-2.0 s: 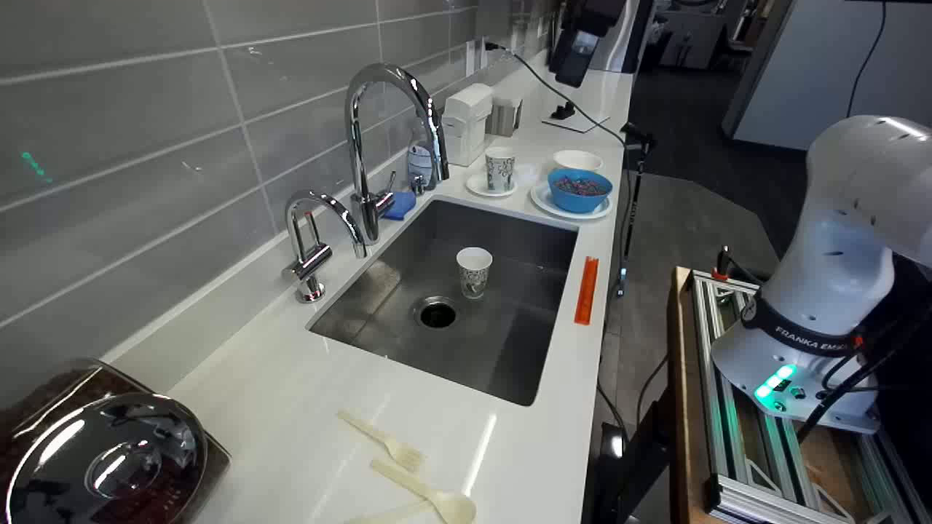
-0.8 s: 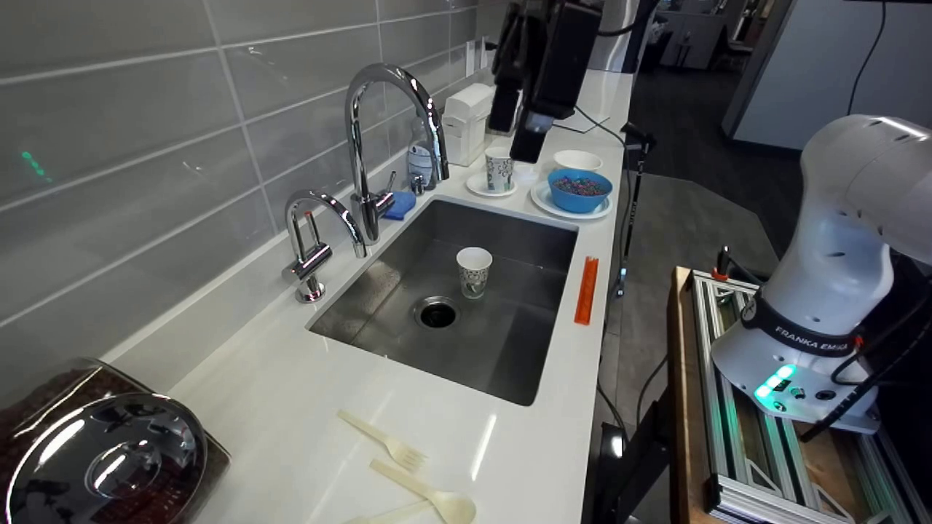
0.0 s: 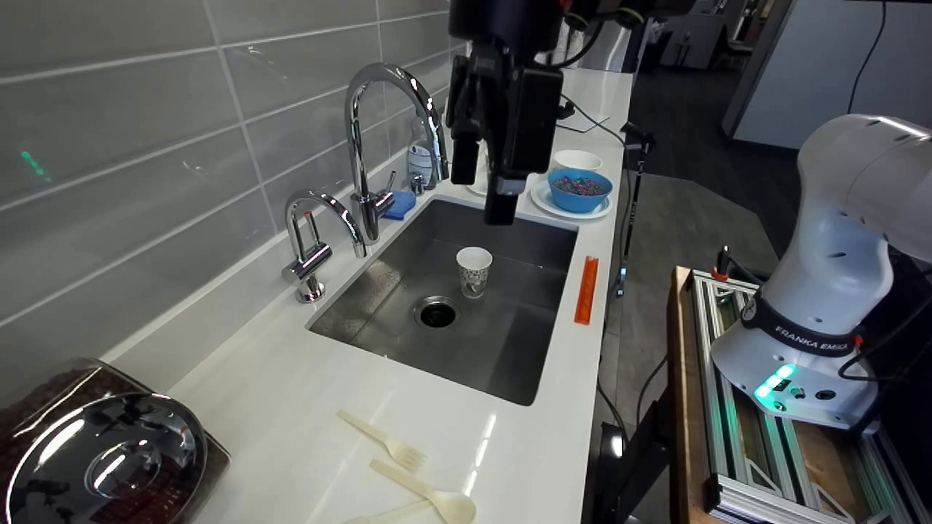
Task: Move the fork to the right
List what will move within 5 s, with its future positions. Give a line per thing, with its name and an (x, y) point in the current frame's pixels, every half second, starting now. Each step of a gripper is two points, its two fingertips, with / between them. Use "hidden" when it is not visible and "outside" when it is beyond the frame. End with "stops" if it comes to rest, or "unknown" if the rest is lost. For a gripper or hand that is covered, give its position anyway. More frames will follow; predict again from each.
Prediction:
gripper: (462, 184)/(495, 222) (436, 249)/(466, 297) (397, 251)/(422, 305) (372, 266)/(394, 323) (363, 260)/(379, 319) (308, 218)/(312, 283) (185, 92)/(171, 161) (185, 103)/(170, 172) (236, 153)/(224, 220) (251, 173)/(239, 241) (290, 244)/(271, 304)

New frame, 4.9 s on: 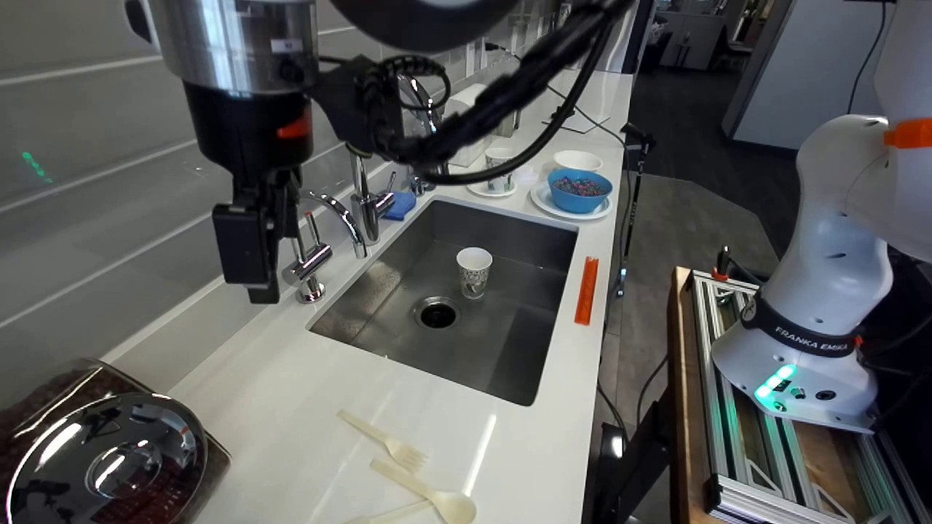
gripper: (284, 232)/(266, 293) (316, 291)/(295, 351) (324, 321)/(300, 382) (341, 347)/(318, 406) (364, 364)/(337, 418) (364, 366)/(337, 419) (364, 366)/(337, 419) (372, 382)/(360, 441) (362, 385)/(351, 446) (361, 390)/(347, 451) (364, 397)/(351, 448)

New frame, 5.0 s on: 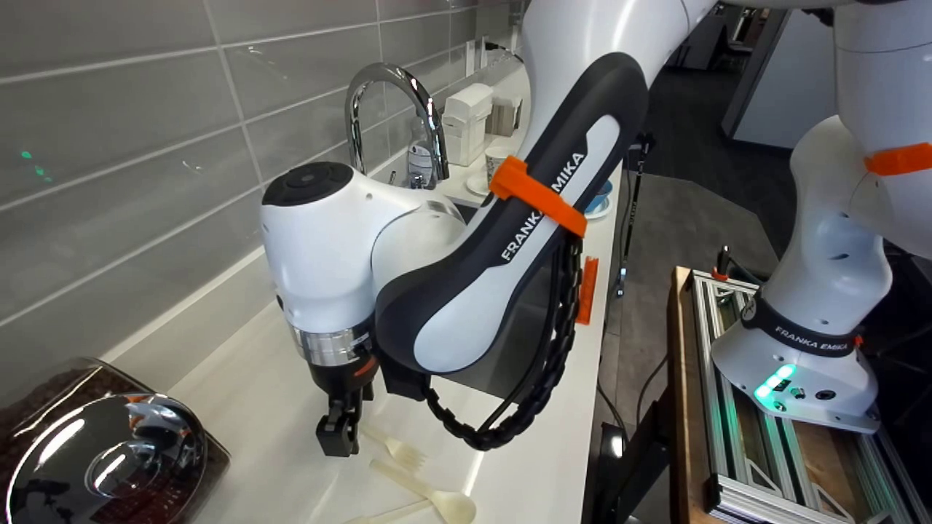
cream plastic fork: (384, 442) (384, 442) (384, 442) (384, 442) (391, 435) (367, 410) (388, 360) (407, 327) (414, 319) (450, 297) (487, 275)
gripper: (364, 397)/(351, 448) (364, 407)/(354, 440) (370, 393)/(351, 452) (372, 404)/(358, 450) (367, 424)/(363, 434) (341, 405)/(338, 412) (368, 334)/(364, 340) (389, 319)/(385, 324) (394, 304)/(390, 309) (430, 279)/(426, 284) (475, 264)/(472, 269)

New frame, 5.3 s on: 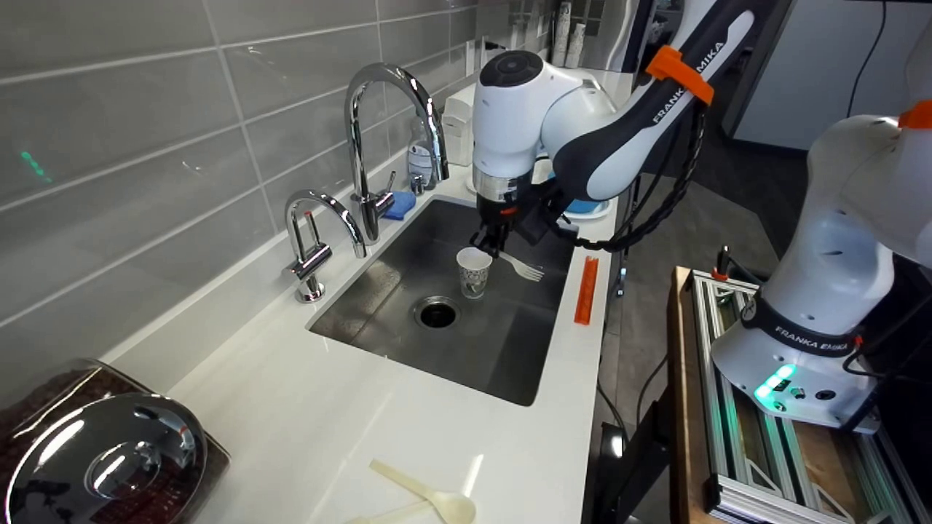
cream plastic fork: (511, 261) (508, 247) (505, 234) (504, 218) (502, 215) (501, 213) (500, 205) (499, 199) (496, 195) stops
gripper: (496, 251)/(492, 255) (495, 250)/(492, 254) (494, 225)/(491, 228) (494, 213)/(491, 216) (491, 208)/(488, 211) (491, 206)/(488, 210) (492, 196)/(490, 199) (489, 193)/(488, 196) (488, 192)/(486, 195) (489, 186)/(487, 189) (487, 183)/(485, 185)

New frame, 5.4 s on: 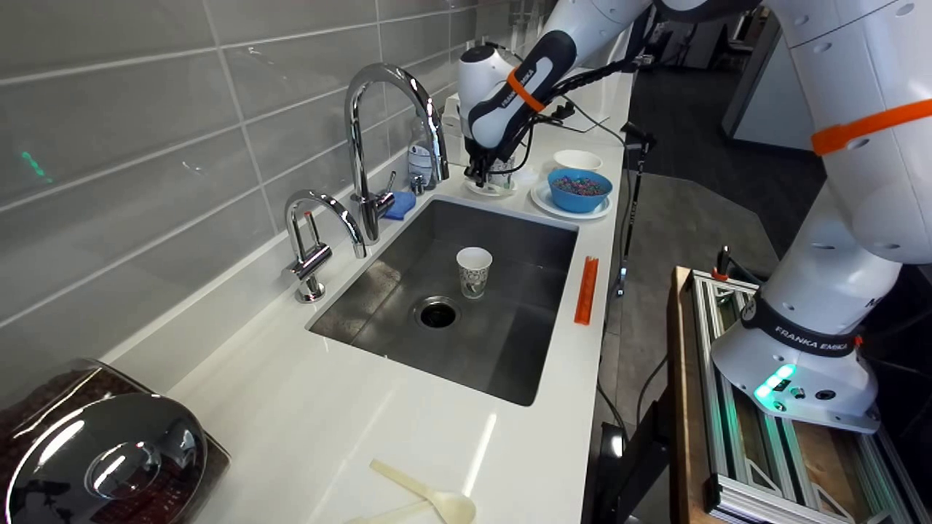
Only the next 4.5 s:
gripper: (482, 182)/(480, 184) (480, 181)/(478, 183) (477, 181)/(476, 183) (477, 181)/(474, 184) (479, 174)/(469, 188) (482, 171)/(467, 191) (476, 172)/(460, 190) (478, 162)/(461, 179) (491, 155)/(472, 168) (510, 153)/(490, 165)

